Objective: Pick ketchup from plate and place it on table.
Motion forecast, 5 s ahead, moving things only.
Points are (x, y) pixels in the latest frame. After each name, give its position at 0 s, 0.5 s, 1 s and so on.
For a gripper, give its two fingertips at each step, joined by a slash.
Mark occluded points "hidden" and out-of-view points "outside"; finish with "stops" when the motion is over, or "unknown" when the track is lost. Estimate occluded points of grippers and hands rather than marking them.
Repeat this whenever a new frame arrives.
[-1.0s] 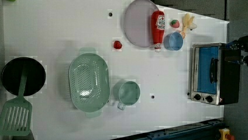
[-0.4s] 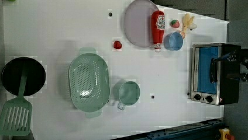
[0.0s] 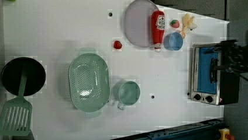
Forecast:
red ketchup bottle: (158, 29) (158, 29) (158, 29) (158, 29) (158, 29) (155, 25) (154, 23) (163, 30) (196, 37) (201, 55) (175, 69)
black robot gripper: (203, 53)/(215, 68) (183, 47)/(195, 59) (169, 39)/(181, 49) (155, 37)/(167, 42) (149, 33)/(162, 37) (149, 27)/(157, 29) (148, 26)/(156, 28) (158, 32)/(166, 35) (190, 38)/(198, 42) (195, 55)/(203, 59) (170, 69)/(178, 72)

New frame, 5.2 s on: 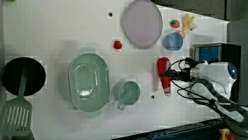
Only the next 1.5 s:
black robot gripper: (160, 75)/(167, 78) (160, 69)/(168, 73) (176, 60)/(187, 68) (208, 49)/(218, 64)

